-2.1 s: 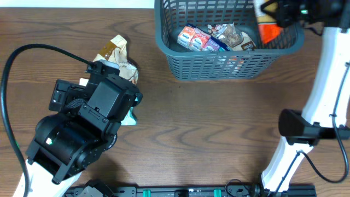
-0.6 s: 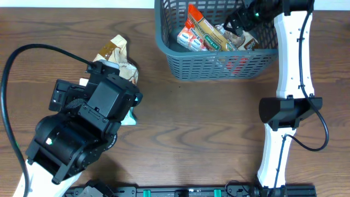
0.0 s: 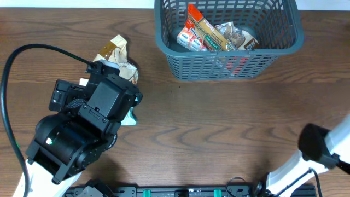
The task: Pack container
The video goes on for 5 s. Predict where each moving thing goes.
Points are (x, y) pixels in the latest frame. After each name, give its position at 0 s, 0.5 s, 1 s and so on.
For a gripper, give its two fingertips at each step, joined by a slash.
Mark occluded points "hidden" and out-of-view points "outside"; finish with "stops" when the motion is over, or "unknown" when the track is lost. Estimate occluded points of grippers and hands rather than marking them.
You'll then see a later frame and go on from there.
flat beige snack pouch: (89, 108) (89, 108) (89, 108) (89, 108) (89, 108) (89, 108) (89, 108) (89, 108) (89, 108) (90, 110) (92, 115)
robot's left gripper: (67, 83)/(107, 94) (67, 83)/(106, 94) (72, 80)/(109, 96) (116, 92)/(147, 113) (101, 62)/(139, 71) (66, 62)/(92, 44) (79, 79)/(106, 66) (73, 94)/(104, 95) (64, 95)/(94, 95) (81, 115)/(106, 114) (84, 121)/(109, 119)

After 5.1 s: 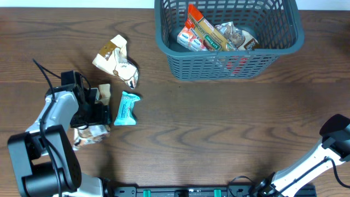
crumpled beige snack pouch: (117, 61) (117, 61) (117, 61) (117, 61) (117, 61) (117, 61) (117, 61) (117, 61) (118, 62) (121, 64) (123, 66)
flat beige snack pouch: (92, 116) (84, 100) (67, 74) (101, 50) (141, 68) (157, 75) (157, 75) (157, 75) (159, 76) (160, 78) (160, 82)
teal snack bar: (127, 108) (127, 108) (127, 108) (125, 110) (121, 116) (119, 119) stops
robot's left gripper: (88, 122)/(107, 121) (95, 118)/(96, 118) (68, 75)/(69, 75) (120, 41)/(120, 41) (132, 35)/(133, 35) (102, 32)/(138, 41) (117, 52)/(147, 55) (97, 59)/(120, 43) (109, 71)/(127, 55) (113, 82)/(131, 67) (122, 74)/(123, 74)

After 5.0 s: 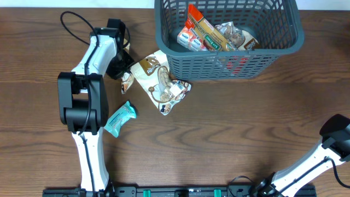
crumpled beige snack pouch: (123, 66) hidden (207, 2) (209, 12) (204, 30) (194, 39) (191, 41) stops
robot's left gripper: (122, 74)/(123, 74) (106, 32)/(107, 32) (173, 4)/(174, 4) (192, 15)/(193, 15) (190, 30)/(198, 33) (180, 24)/(201, 32) outside (96, 29)/(140, 39) (80, 69)/(109, 47) (121, 88)/(141, 67) (129, 100)/(148, 80)

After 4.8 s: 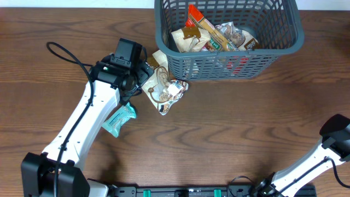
teal snack bar: (119, 119) (119, 119) (119, 119) (119, 119) (119, 119) (119, 119) (119, 119) (121, 118) (115, 72) (151, 40) (197, 15)
robot's left gripper: (127, 92)/(146, 72) (119, 116)/(139, 97) (93, 107)/(122, 101) (114, 120)/(132, 99) (131, 121)/(127, 95) (125, 130)/(117, 109) (125, 135)/(117, 114) (122, 125)/(121, 124) (113, 66)/(114, 65) outside (193, 9)/(194, 9)

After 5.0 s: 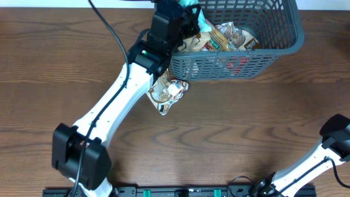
orange spaghetti packet: (210, 33) (207, 35) (204, 36) stops
crumpled beige snack pouch: (191, 41) (187, 42) (183, 43) stops
flat beige snack pouch: (159, 82) (156, 85) (152, 88) (151, 90) (151, 90) (151, 90) (151, 90) (157, 88) (161, 88) (159, 91) (159, 92)
teal snack bar: (197, 15) (186, 32) (176, 48) (172, 55) stops
grey plastic basket: (229, 34) (224, 36) (220, 38) stops
robot's left gripper: (193, 9)/(194, 9) (181, 20)/(204, 14) outside outside (91, 51)/(121, 36) (105, 83)/(117, 58) (132, 106)/(143, 86) (143, 102)/(155, 84) (148, 102)/(162, 86) (148, 96)/(163, 80) (149, 99)/(165, 84)

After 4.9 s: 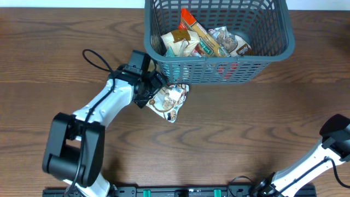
flat beige snack pouch: (159, 91) (159, 93) (149, 98) (129, 95) (104, 70) (104, 16) (175, 12) (180, 26) (180, 31) stops
robot's left gripper: (149, 98)/(164, 83) (150, 100)/(164, 88) (155, 98)/(156, 98) (130, 89)/(131, 88) (105, 72)/(105, 72) (108, 6)/(109, 5) (175, 4)/(176, 4) (181, 23)/(182, 23) (171, 25)/(198, 19) outside (82, 48)/(125, 41)

